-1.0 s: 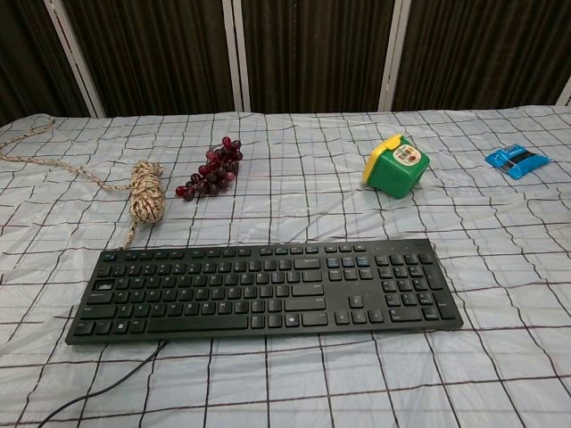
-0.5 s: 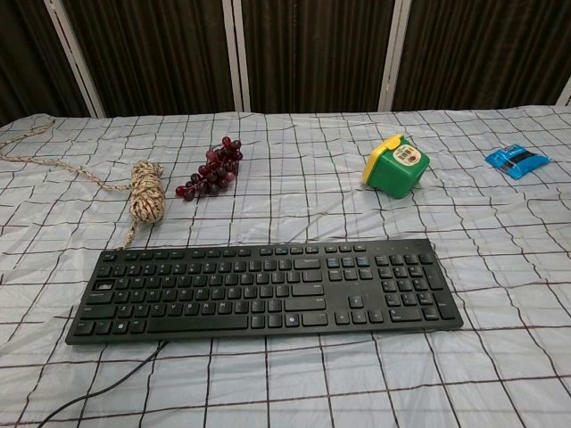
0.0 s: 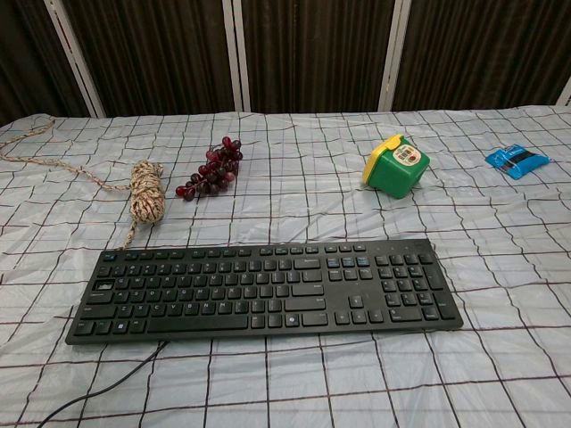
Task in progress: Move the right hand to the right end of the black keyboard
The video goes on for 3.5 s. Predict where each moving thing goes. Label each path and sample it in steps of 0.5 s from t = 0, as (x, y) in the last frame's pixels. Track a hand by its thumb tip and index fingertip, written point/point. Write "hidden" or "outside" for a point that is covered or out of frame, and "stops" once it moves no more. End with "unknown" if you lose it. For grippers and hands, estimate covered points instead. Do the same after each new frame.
right robot hand: outside (560, 231)/(536, 167) (506, 271)/(450, 211) (485, 308)/(434, 251) (477, 327)/(430, 272) (476, 338)/(430, 282) (474, 319)/(430, 261) (480, 242)/(435, 175)

